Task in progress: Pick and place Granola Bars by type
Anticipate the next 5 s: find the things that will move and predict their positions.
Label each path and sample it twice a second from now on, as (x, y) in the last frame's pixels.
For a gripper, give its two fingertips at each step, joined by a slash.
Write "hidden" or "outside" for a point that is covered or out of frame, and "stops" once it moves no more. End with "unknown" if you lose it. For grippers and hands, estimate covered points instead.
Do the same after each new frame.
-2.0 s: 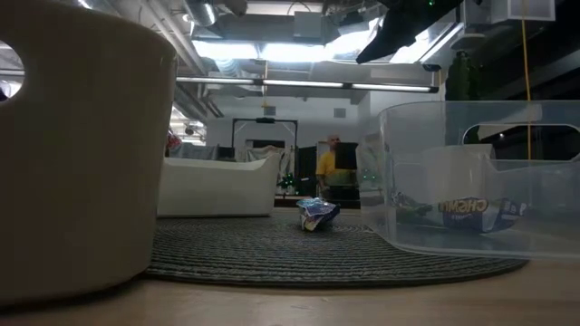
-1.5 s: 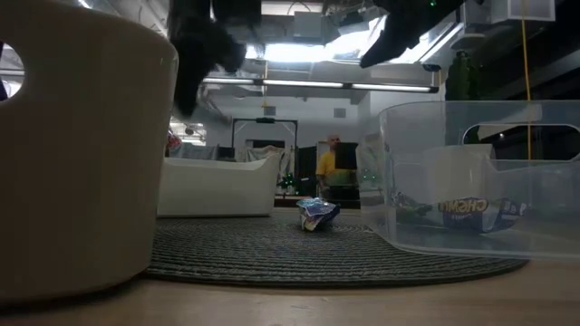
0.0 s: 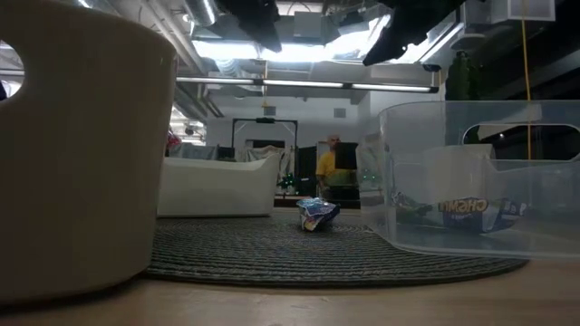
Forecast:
blue wrapped granola bar: (317, 214) (317, 214) (317, 214) (317, 214) (317, 214) (317, 214) (314, 213) (304, 198) (302, 133) (322, 65) hidden
blue Chewy granola bar: (462, 214) (462, 214) (462, 214) (466, 214) (471, 214) (471, 214) (465, 209) (448, 205) (440, 214) stops
robot's left gripper: (280, 54)/(271, 40) (265, 86)/(257, 80) (214, 25)/(214, 31) outside outside outside outside outside outside outside outside
robot's right gripper: (367, 59)/(364, 65) (358, 62)/(345, 68) (318, 121)/(297, 122) (339, 164)/(303, 161) (339, 186)/(297, 181) (319, 187)/(276, 181) (325, 215)/(285, 211) (297, 213)/(290, 212) (303, 148)/(299, 147) (316, 56)/(316, 57) outside

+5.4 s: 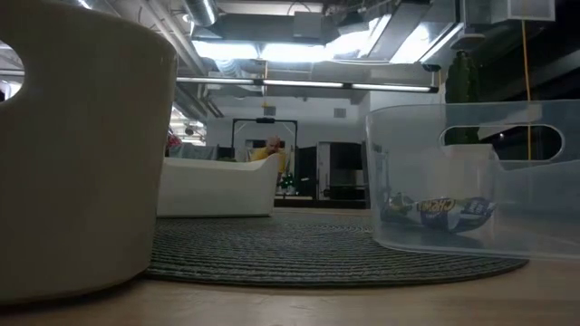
blue wrapped granola bar: hidden hidden (450, 7) (440, 43) (430, 79) (448, 142) (473, 212) stops
blue Chewy granola bar: (440, 214) (440, 214) (440, 214) (440, 214) (440, 214) (433, 213) (426, 212) stops
robot's left gripper: outside outside outside outside outside outside outside outside (112, 24)/(118, 14) (122, 20)/outside (150, 47)/(133, 23)
robot's right gripper: outside outside outside (415, 91)/(416, 94) (407, 90)/(410, 96) (408, 74)/(421, 101) (373, 32)/(382, 44) (412, 5)/(423, 7) (437, 29)/(446, 32) (430, 31)/(440, 34) (426, 35)/(434, 47)

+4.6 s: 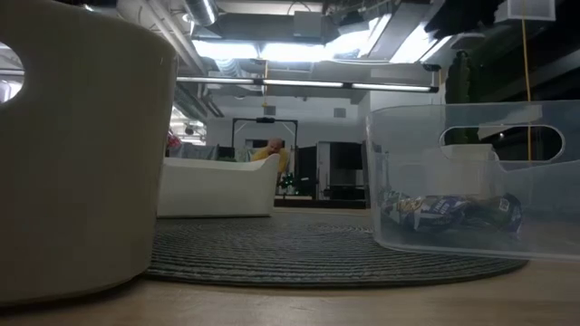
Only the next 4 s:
robot's left gripper: (132, 27)/(121, 1) (152, 55)/(134, 33) (151, 84)/(133, 68) stops
robot's right gripper: (425, 30)/(435, 36) (426, 27)/(432, 42) (435, 23)/(429, 45) (435, 109)/(431, 132) (445, 114)/(436, 127) (488, 71)/(457, 81) (505, 63)/(466, 75) stops

